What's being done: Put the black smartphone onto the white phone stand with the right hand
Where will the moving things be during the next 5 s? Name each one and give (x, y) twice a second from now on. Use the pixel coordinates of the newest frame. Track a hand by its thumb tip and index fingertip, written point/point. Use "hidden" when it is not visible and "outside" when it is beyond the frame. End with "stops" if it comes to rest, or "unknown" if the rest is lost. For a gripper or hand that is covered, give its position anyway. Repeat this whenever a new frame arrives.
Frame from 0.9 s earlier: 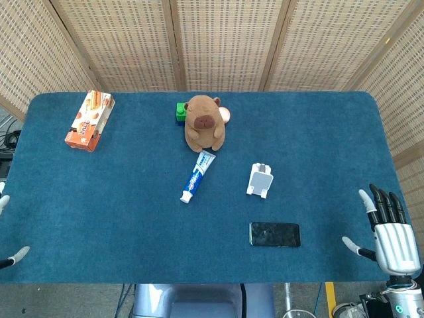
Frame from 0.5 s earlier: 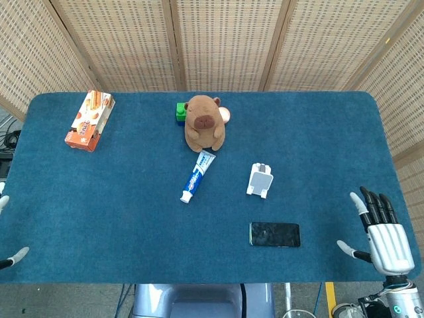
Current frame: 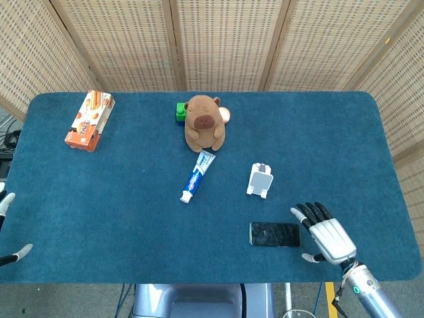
black smartphone: (275, 235) (275, 235) (275, 235) (275, 235) (273, 232) (271, 210) (266, 182) (267, 176) stops
left robot hand: (32, 245)/(14, 194) (34, 245)/(18, 193) (36, 244)/(20, 193) (36, 244)/(21, 193) (36, 244)/(21, 193) (36, 243)/(20, 192) (36, 240)/(19, 190) (36, 238)/(21, 188) (39, 237)/(25, 187) stops
right robot hand: (303, 255)/(291, 209) (293, 253)/(282, 214) (285, 252)/(275, 216) (281, 250)/(274, 218) (280, 246)/(271, 216) (282, 221)/(266, 198) (281, 187)/(253, 178) (282, 176)/(252, 172) (284, 180)/(256, 174) (281, 180)/(253, 174) (282, 178)/(252, 173)

